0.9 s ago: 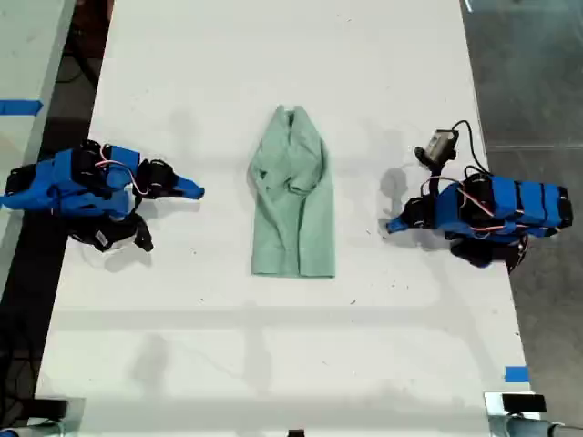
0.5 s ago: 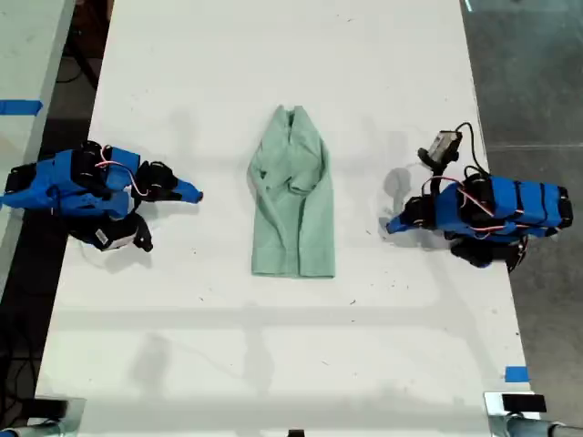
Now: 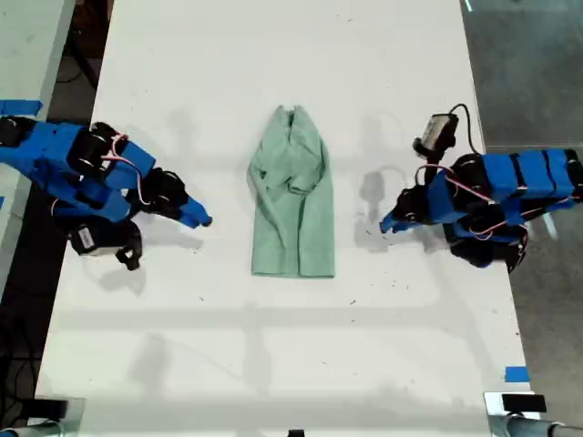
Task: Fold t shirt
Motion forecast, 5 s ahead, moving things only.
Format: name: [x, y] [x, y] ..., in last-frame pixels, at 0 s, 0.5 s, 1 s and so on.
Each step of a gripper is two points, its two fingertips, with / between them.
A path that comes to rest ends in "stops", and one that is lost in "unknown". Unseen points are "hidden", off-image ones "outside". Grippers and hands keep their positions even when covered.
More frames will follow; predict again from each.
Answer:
green t-shirt: [292, 197] [292, 197] [292, 197] [291, 197] [288, 205] [291, 183] [292, 169] stops
robot's left gripper: [205, 229]/[209, 228] [247, 266]/[264, 269] [265, 271]/[266, 271] [264, 271]/[265, 271] [263, 275]/[263, 275] [266, 195]/[267, 195] [255, 145]/[270, 141] [238, 115]/[252, 110] [193, 175]/[193, 175] [195, 219]/[195, 219] [198, 220]/[198, 220]
robot's right gripper: [392, 231]/[386, 230] [353, 253]/[329, 253] [348, 262]/[324, 263] [339, 267]/[325, 268] [339, 270]/[337, 270] [321, 182]/[320, 182] [332, 138]/[318, 134] [365, 119]/[342, 112] [391, 192]/[390, 192] [396, 242]/[395, 242] [396, 245]/[395, 245]

